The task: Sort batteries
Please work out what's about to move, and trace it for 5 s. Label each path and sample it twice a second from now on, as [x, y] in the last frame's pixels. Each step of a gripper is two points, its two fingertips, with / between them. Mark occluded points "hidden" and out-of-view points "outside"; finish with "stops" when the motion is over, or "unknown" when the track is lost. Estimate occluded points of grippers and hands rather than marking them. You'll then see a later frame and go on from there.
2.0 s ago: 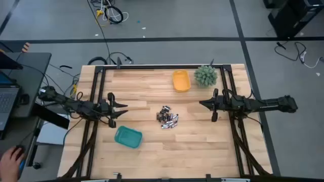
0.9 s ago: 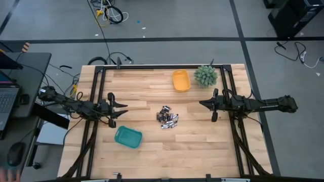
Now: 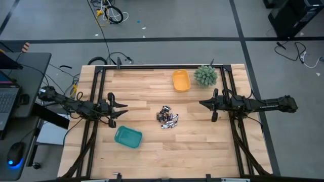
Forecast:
robot's left gripper: [128, 107]/[128, 111] [128, 107]/[128, 111] [128, 107]/[128, 111] [128, 107]/[128, 111] [127, 106]/[128, 111] [121, 100]/[122, 104] [122, 100]/[122, 104] [120, 95]/[122, 99] [121, 96]/[122, 100] [120, 92]/[122, 97] [134, 90]/[136, 94]
robot's right gripper: [199, 102]/[199, 102] [199, 102]/[199, 102] [199, 102]/[199, 102] [199, 102]/[199, 102] [199, 101]/[199, 101] [204, 95]/[204, 95] [204, 100]/[204, 100] [204, 99]/[204, 99] [204, 98]/[204, 98] [198, 88]/[198, 88] [181, 84]/[181, 84]

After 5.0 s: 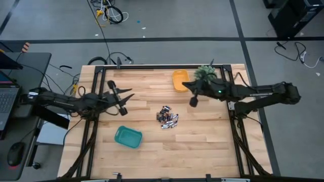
robot's left gripper: [133, 90]/[135, 94] [140, 94]/[141, 98] [140, 93]/[141, 98] [141, 92]/[142, 96] [142, 90]/[143, 94] [141, 88]/[143, 92] [142, 91]/[143, 95] stops
robot's right gripper: [182, 84]/[182, 84] [174, 93]/[174, 93] [166, 96]/[166, 95] [168, 101]/[169, 99] [171, 105]/[171, 102] [168, 107]/[168, 103] [170, 110]/[170, 105] stops

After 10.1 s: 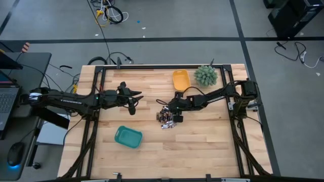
robot's right gripper: [171, 110]/[171, 105] [171, 109]/[171, 104] [171, 108]/[172, 104] [172, 107]/[172, 106] [172, 107]/[172, 106] [171, 106]/[171, 105] [166, 106]/[166, 105] [165, 105]/[166, 102] [165, 105]/[166, 103] [168, 106]/[168, 103] [168, 106]/[169, 103]

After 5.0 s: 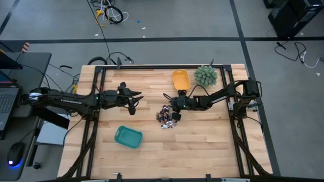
black and copper battery: [167, 107] [167, 107] [167, 107] [167, 107] [166, 107] [166, 106] [166, 102] [173, 89] [184, 77] hidden hidden
robot's right gripper: [168, 106]/[169, 103] [168, 108]/[169, 104] [168, 108]/[169, 104] [168, 108]/[169, 105] [168, 108]/[169, 105] [169, 107]/[169, 107] [168, 105]/[168, 104] [176, 88]/[176, 88] [184, 80]/[185, 79] [179, 82]/[181, 80] [173, 102]/[174, 99]

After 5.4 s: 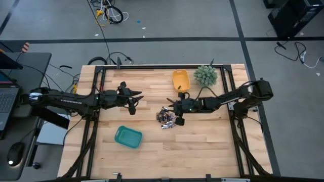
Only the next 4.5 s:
robot's left gripper: [142, 93]/[143, 96] [142, 93]/[143, 96] [142, 93]/[143, 96] [142, 92]/[143, 96] [141, 90]/[142, 94] [141, 90]/[143, 93] [139, 85]/[142, 88] [139, 86]/[141, 89] [140, 87]/[142, 90] [142, 88]/[144, 91]
robot's right gripper: [168, 110]/[168, 107] [159, 111]/[160, 107] [159, 113]/[159, 108] [159, 112]/[159, 108] [161, 112]/[161, 111] [158, 115]/[158, 115] [159, 114]/[159, 114] [169, 110]/[169, 110] [170, 115]/[170, 113] [170, 114]/[170, 111]

